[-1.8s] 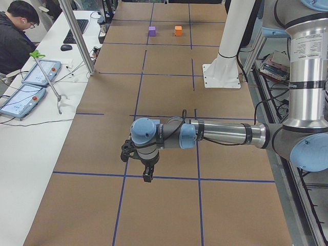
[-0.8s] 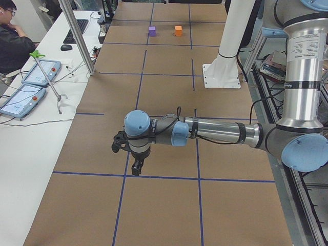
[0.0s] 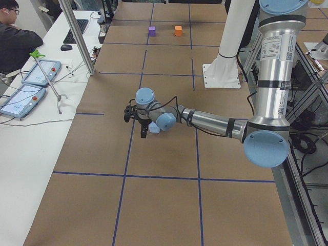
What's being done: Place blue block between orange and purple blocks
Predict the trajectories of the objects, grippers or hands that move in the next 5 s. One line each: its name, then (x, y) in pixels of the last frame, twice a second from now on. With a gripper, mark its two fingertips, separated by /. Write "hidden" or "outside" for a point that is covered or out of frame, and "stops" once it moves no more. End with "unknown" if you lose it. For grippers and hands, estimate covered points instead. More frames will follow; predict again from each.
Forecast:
light blue block: (155, 126) (155, 126) (155, 126) (155, 121) (156, 103) (157, 85) (158, 71) (159, 72) stops
robot's left gripper: (144, 137)/(146, 123) (153, 128)/(154, 116) (154, 131)/(155, 119) (154, 128)/(154, 122) (146, 104)/(147, 98) (154, 80)/(154, 75) (159, 75)/(159, 71) (156, 75)/(156, 67) (145, 82)/(147, 73) (129, 120)/(134, 109) (140, 166)/(146, 149)
robot's right gripper: (164, 5)/(163, 1) (164, 5)/(163, 1) (164, 5)/(163, 1) (164, 5)/(163, 1) (164, 5)/(163, 1) (164, 5)/(163, 1) (164, 5)/(163, 1) (164, 5)/(163, 1) (163, 4)/(162, 0) (159, 4)/(158, 0) (156, 14)/(155, 10)

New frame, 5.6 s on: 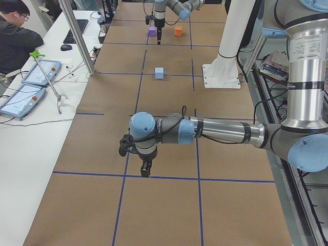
light blue block: (159, 73) (159, 73) (159, 73) (159, 73) (157, 72) (155, 69) (156, 50) (158, 33) (162, 32) (165, 31) (165, 31)
robot's right gripper: (157, 44)/(157, 39) (156, 64)/(157, 57) (158, 72)/(158, 64) (158, 76)/(158, 68) (157, 77)/(158, 70) (151, 69)/(152, 65) (151, 48)/(152, 45) (159, 33)/(159, 30) (163, 32)/(163, 29) (163, 32)/(162, 27) (160, 22)/(159, 18)

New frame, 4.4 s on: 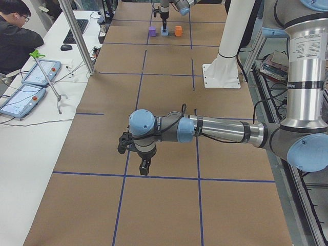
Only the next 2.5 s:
robot's right gripper: (163, 33)/(162, 28) (160, 25)/(160, 21) (160, 9)/(159, 4) (165, 1)/outside stops

